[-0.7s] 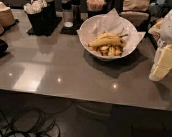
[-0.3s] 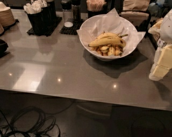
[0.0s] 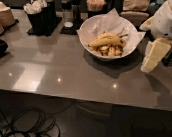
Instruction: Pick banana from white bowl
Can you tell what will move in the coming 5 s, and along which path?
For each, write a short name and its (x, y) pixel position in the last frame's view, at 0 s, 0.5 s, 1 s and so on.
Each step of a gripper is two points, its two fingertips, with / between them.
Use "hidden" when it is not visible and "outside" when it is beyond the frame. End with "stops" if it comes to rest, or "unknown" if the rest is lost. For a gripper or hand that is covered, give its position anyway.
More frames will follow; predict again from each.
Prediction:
white gripper with yellow fingers: (145, 71)/(140, 28) (137, 62)/(132, 24) (131, 58)/(128, 24) (127, 56)/(125, 27) (123, 55)/(122, 30) (119, 55)/(119, 33) (117, 54)/(118, 35) (119, 53)/(121, 29) (121, 50)/(125, 22) (121, 49)/(124, 21) (119, 51)/(124, 26)

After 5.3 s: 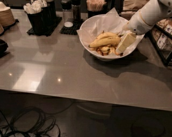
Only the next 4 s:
long yellow banana: (108, 42) (109, 42) (109, 42) (109, 41) (109, 41) (108, 39) (110, 38) (116, 38) (123, 40)
white gripper with yellow fingers: (118, 52)/(123, 29) (117, 49)/(120, 36) (117, 47)/(120, 38) (118, 47)/(120, 38) (119, 46)/(120, 38) (119, 43)/(121, 36) (119, 40)/(120, 33) (124, 38)/(125, 31) (131, 39)/(132, 32)

